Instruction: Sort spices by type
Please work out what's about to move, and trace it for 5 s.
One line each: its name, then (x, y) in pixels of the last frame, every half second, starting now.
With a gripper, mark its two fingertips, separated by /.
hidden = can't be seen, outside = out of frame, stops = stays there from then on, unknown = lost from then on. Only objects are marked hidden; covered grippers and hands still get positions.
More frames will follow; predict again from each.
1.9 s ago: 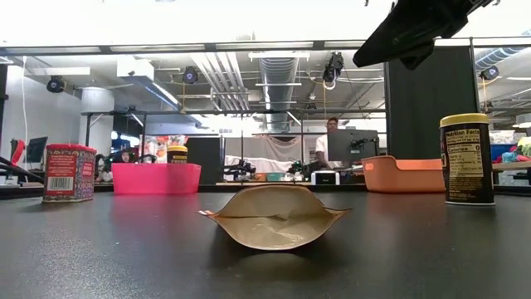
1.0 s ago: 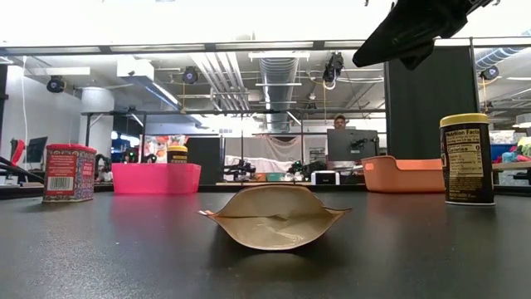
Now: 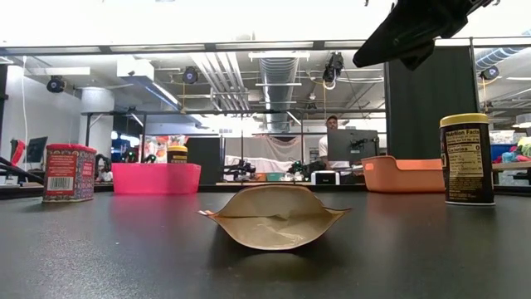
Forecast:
right gripper: (354, 60)/(358, 66) (356, 63)/(360, 69) (358, 66)/(362, 71) (361, 76)/(365, 82) (363, 82)/(368, 88) (363, 82)/(368, 88) (363, 82)/(367, 88) (363, 82)/(367, 88) (362, 81)/(366, 87) (359, 79)/(363, 85) (358, 78)/(362, 84)

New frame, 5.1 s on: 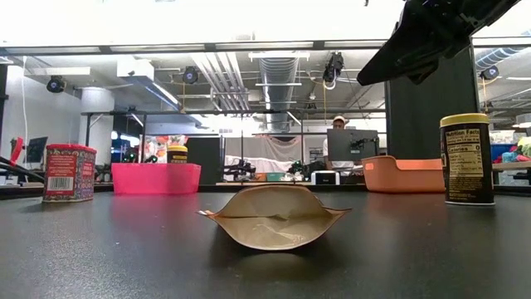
right gripper: (358, 78)/(362, 84) (358, 78)/(362, 84) (357, 78)/(361, 84) (323, 17)/(325, 22) outside outside outside outside outside outside outside

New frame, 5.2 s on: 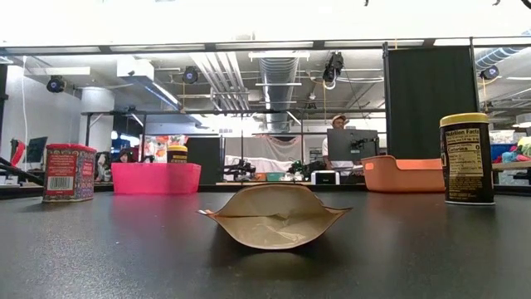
clear spice jar: hidden hidden (206, 2) (219, 5) (232, 7) (240, 7) (239, 7) (237, 5) hidden hidden hidden
right gripper: outside outside (201, 18)/(207, 27) (209, 27)/(215, 36) (220, 33)/(226, 42) (230, 35)/(235, 44) (230, 37)/(235, 46) (229, 37)/(235, 47) (229, 19)/(235, 29) (227, 7)/(234, 18) (225, 9)/(232, 20)

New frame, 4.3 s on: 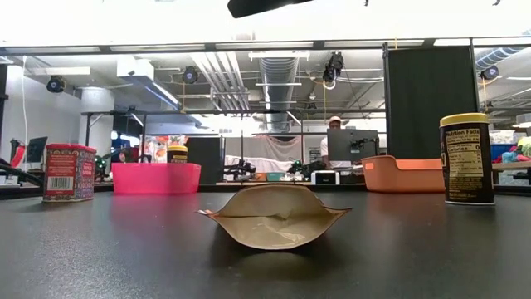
left gripper: outside outside outside outside outside outside outside (134, 45)/(130, 49) (158, 40)/(155, 45) (222, 90)/(219, 93) (236, 188)/(231, 190)
right gripper: (228, 6)/(235, 17) (226, 8)/(233, 19) (224, 10)/(230, 22) (222, 11)/(228, 23) (221, 9)/(228, 20) (228, 1)/(234, 10) (283, 18)/(291, 22) (338, 35)/(349, 43) (370, 14)/(368, 33) (385, 19)/(390, 23) (389, 16)/(394, 22)

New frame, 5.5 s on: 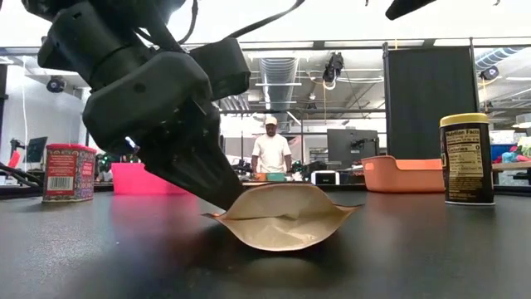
orange taco seasoning pouch: (282, 217) (271, 215) (287, 195) (330, 165) (370, 135) (381, 110) (371, 102) (356, 98) (349, 99) (408, 125) (416, 141)
left gripper: (239, 208)/(244, 200) (239, 204)/(246, 196) (262, 171)/(268, 164) (302, 120)/(306, 115) (338, 73)/(341, 70) (353, 49)/(355, 46) (335, 44)/(336, 43) (286, 43)/(283, 48) (254, 28)/(249, 33) (243, 20)/(227, 25) outside
right gripper: (387, 13)/(391, 19) (390, 8)/(388, 28) (387, 8)/(379, 40) (379, 21)/(369, 55) (375, 36)/(367, 65) (379, 55)/(385, 58) (369, 64)/(375, 63) (351, 72)/(356, 71) (345, 87)/(348, 85) (401, 111)/(405, 110) (411, 127)/(415, 127)

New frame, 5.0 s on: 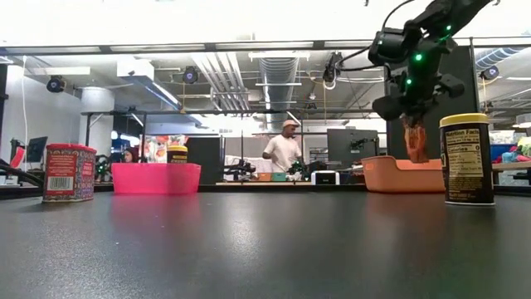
orange taco seasoning pouch: (416, 140) (417, 157) (419, 163) (419, 167) (417, 171) hidden hidden hidden hidden hidden hidden
left gripper: outside outside outside outside outside outside outside outside outside (114, 60)/(129, 56) (88, 79)/(107, 76)
right gripper: (411, 126)/(415, 125) (411, 143)/(416, 143) (410, 149)/(414, 148) (406, 153)/(413, 153) (400, 155)/(417, 154) (386, 128)/(407, 125) (371, 91)/(384, 93) (356, 54)/(361, 63) (408, 39)/(412, 47) (400, 44)/(404, 51) (389, 55)/(394, 62)

